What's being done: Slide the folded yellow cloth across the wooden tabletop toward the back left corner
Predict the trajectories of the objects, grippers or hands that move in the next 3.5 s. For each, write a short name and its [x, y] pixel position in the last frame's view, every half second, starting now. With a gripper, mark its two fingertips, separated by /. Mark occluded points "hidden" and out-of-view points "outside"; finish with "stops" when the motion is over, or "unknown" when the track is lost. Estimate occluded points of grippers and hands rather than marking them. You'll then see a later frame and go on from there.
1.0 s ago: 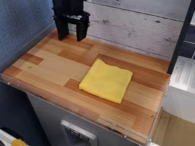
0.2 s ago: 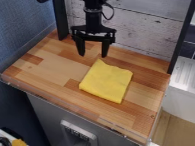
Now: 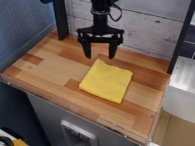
folded yellow cloth: [106, 81] [106, 81] [106, 81] [106, 81] [106, 81] [105, 80] [100, 70] [85, 58]
black robot gripper: [88, 59]/[111, 59] [100, 67]/[120, 65] [107, 72]/[117, 71] [109, 77]/[116, 76] [111, 82]/[114, 82] [110, 84]/[113, 83] [101, 74]/[105, 74] [86, 62]/[89, 62]

